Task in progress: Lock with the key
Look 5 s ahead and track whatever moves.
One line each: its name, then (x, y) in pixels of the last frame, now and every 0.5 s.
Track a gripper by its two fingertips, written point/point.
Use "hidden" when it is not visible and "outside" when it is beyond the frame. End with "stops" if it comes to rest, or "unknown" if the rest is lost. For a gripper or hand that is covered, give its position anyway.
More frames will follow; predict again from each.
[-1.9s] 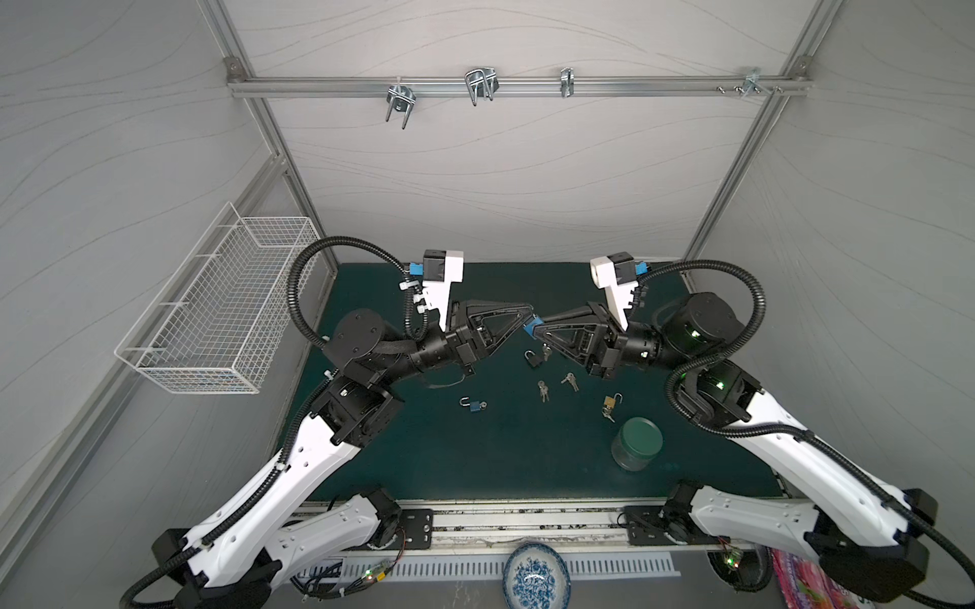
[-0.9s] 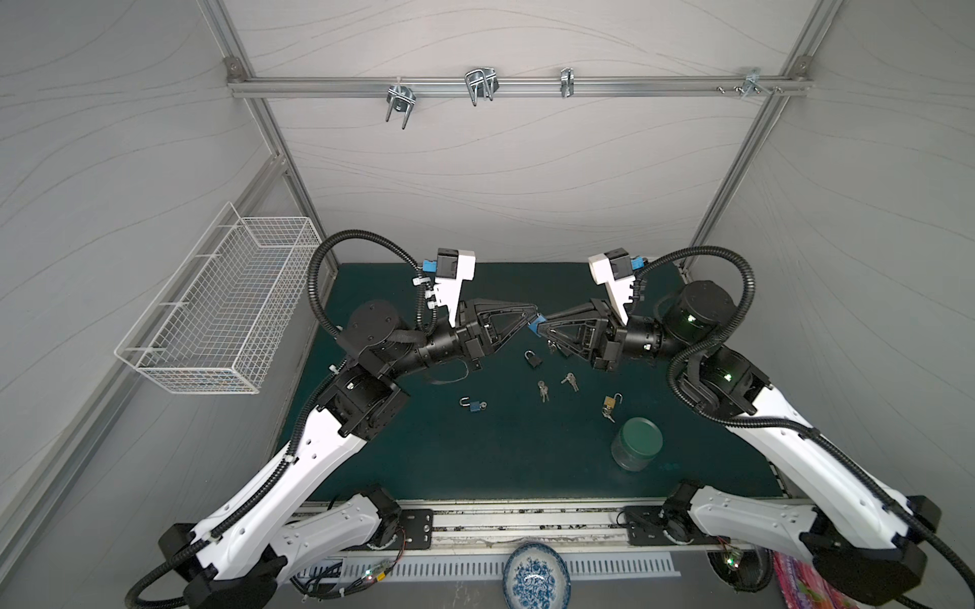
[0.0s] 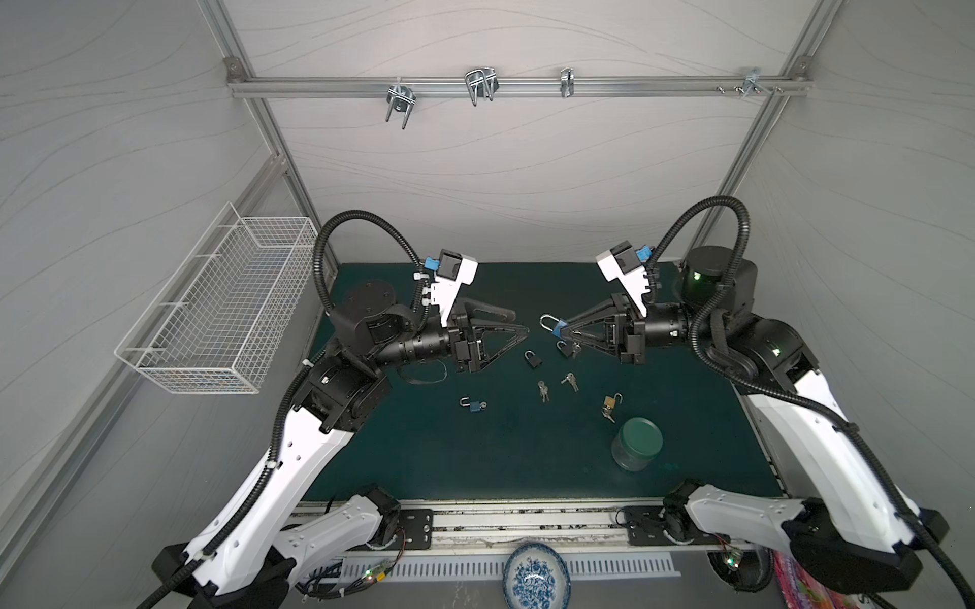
blue padlock: (554, 326) (547, 340) (547, 340) (548, 332) (545, 320) (544, 318) (544, 317) (541, 311) (543, 314) stops
silver keys on ring: (573, 346) (568, 355) (568, 355) (568, 343) (567, 326) stops
left gripper: (529, 329)/(529, 333) (536, 329)/(536, 336) (538, 330)/(538, 336) (536, 326)/(536, 330) (533, 314)/(533, 318) (532, 311)/(532, 316) (532, 309)/(532, 315) (529, 304)/(529, 311) (531, 308)/(531, 314) stops
right gripper: (562, 324)/(559, 335) (554, 338)/(553, 347) (554, 338)/(553, 347) (551, 326)/(554, 347) (561, 304)/(559, 330) (552, 309)/(552, 326) (548, 312)/(548, 323) (547, 304)/(547, 315) (548, 308)/(548, 320) stops

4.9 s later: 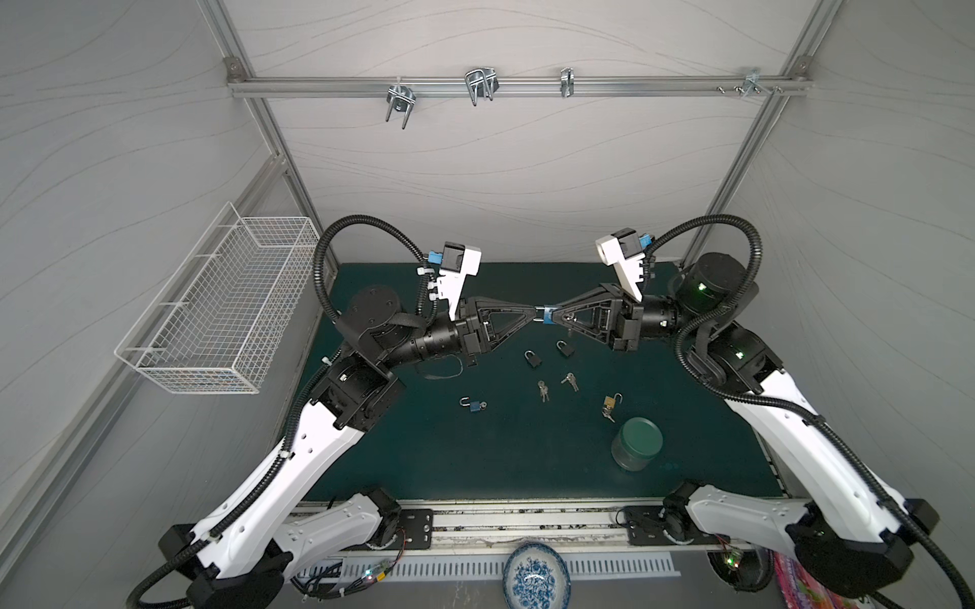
blue padlock: (547, 315) (547, 320) (539, 320) (533, 315) (533, 311) (533, 311) (530, 309) (522, 309) (501, 332) (474, 368) (471, 370)
silver keys on ring: (565, 320) (564, 324) (555, 326) (550, 321) (550, 317) (550, 316) (548, 313) (563, 326) (560, 362) (535, 408) (528, 411)
left gripper: (536, 309)/(536, 315) (539, 314)/(539, 319) (530, 313)/(529, 318) (524, 307)/(522, 312) (523, 304)/(521, 309) (523, 304)/(521, 309) (520, 302)/(518, 306) (514, 303)/(512, 306) (495, 327)/(493, 331) (469, 363)/(468, 368) (467, 365)/(465, 370)
right gripper: (551, 309)/(551, 321) (551, 314)/(550, 326) (562, 319)/(556, 344) (559, 314)/(551, 341) (552, 314)/(544, 332) (549, 318)/(543, 328) (549, 318)/(546, 322) (563, 329)/(560, 334) (560, 363)/(557, 367) (537, 405)/(535, 410) (530, 408)/(528, 413)

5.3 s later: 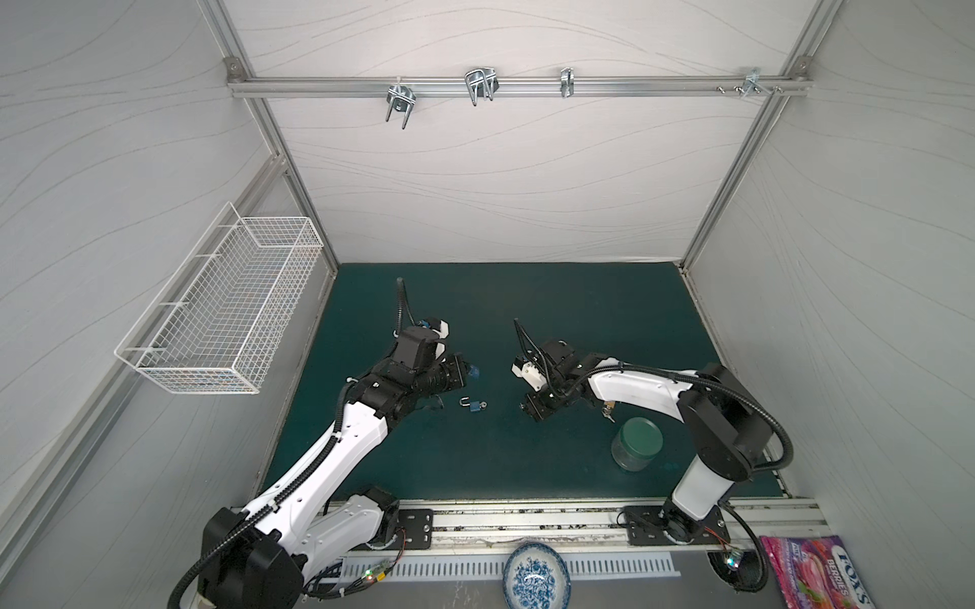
blue padlock: (471, 370) (469, 374) (474, 372) (491, 368) (517, 367) (523, 366) (524, 364) (529, 367) (530, 368) (524, 364) hidden
left gripper: (468, 365)/(466, 370) (465, 369)/(463, 374) (470, 368)/(468, 372) (486, 363)/(485, 367) (510, 360)/(510, 364) (516, 358)/(516, 363) (517, 357)/(517, 361) (509, 346)/(509, 355) (482, 353)/(484, 364) (462, 371)/(465, 384) (460, 372)/(463, 383)
right gripper: (526, 403)/(524, 408) (521, 394)/(521, 401) (519, 385)/(523, 397) (522, 378)/(527, 390) (529, 374)/(530, 386) (529, 369)/(528, 380) (528, 364)/(525, 374) (532, 367)/(528, 374) (532, 368)/(528, 374) (521, 365)/(516, 371) (516, 367)/(509, 371)

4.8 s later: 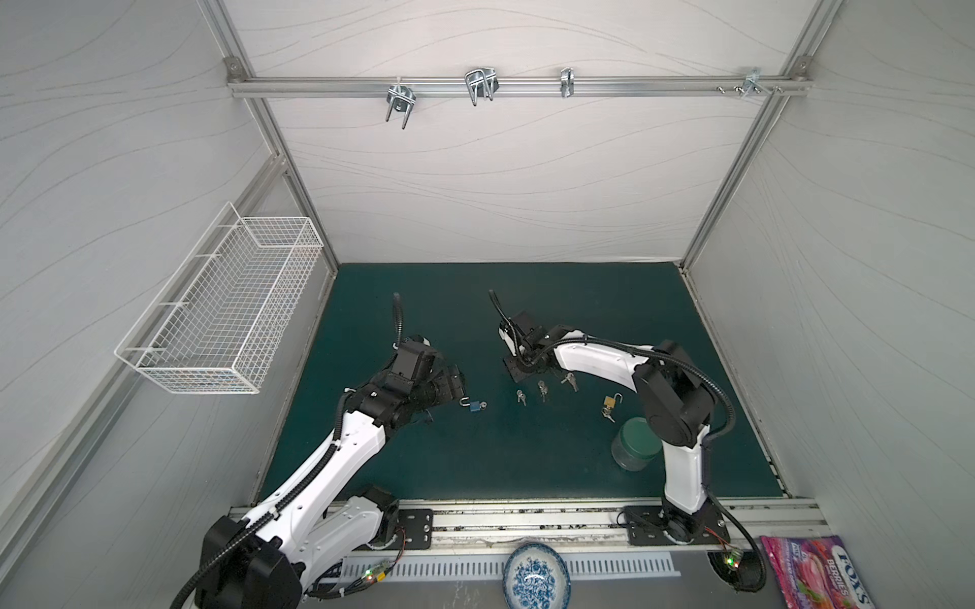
blue padlock with key: (472, 405) (472, 405) (472, 405) (472, 405) (472, 405) (472, 405) (472, 405) (472, 405) (472, 405) hidden (513, 352)
left gripper: (459, 373)/(462, 385) (459, 371)/(462, 382) (457, 371)/(460, 382) (454, 371)/(457, 382) (439, 377)/(444, 386) (428, 380)/(434, 388) (427, 379)/(433, 387) (428, 379)/(434, 387) (427, 376)/(433, 384) (429, 361)/(435, 367) (465, 327)/(467, 331)
right gripper: (516, 367)/(510, 371) (517, 367)/(509, 372) (518, 367)/(508, 373) (519, 367)/(507, 374) (499, 386)/(490, 396) (483, 401)/(477, 412) (480, 402)/(474, 414) (479, 402)/(474, 412) (483, 402)/(479, 410) (495, 392)/(490, 400) (515, 354)/(510, 362)

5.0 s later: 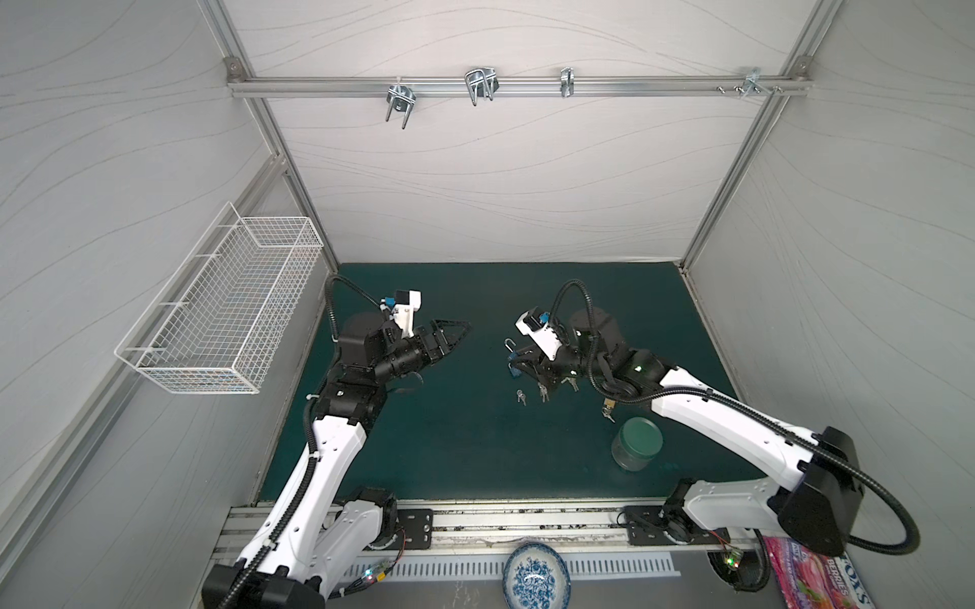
blue padlock with key: (513, 352) (498, 378) (509, 367) (516, 359) (518, 358) (519, 357) (520, 345) (522, 328) (520, 321) stops
left gripper: (468, 324)/(469, 329) (506, 330)/(506, 335) (516, 344)/(516, 347) (516, 343)/(515, 347) (516, 344)/(515, 348) (516, 343)/(515, 348) (515, 331)/(513, 335) (512, 312)/(511, 317) (513, 307)/(511, 311) stops
right gripper: (516, 352)/(512, 359) (503, 378)/(501, 387) (512, 365)/(510, 375) (523, 359)/(521, 368) (524, 357)/(523, 367) (524, 354)/(525, 368) (538, 345)/(537, 364) (550, 322)/(546, 343) (535, 313)/(531, 330) (530, 313)/(526, 329) (526, 313)/(524, 327)

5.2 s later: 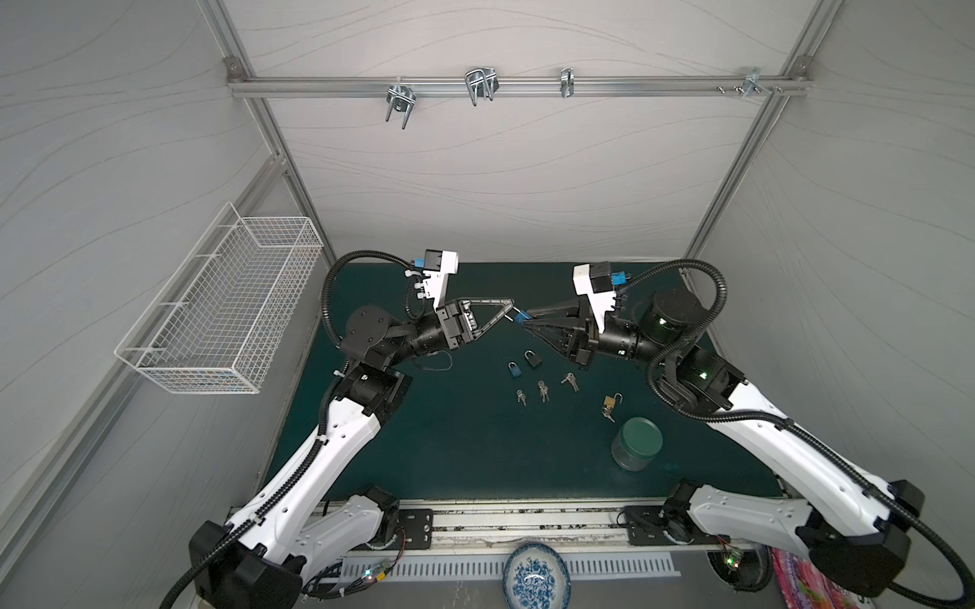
left gripper: (513, 301)/(512, 306) (513, 301)/(512, 306) (514, 301)/(513, 306) (518, 298)/(516, 303) (521, 297)/(519, 301) (524, 296)/(522, 301) (524, 292)/(523, 298) (530, 290)/(528, 296) (533, 292)/(532, 298) (526, 314)/(524, 319) (519, 309)/(518, 314)

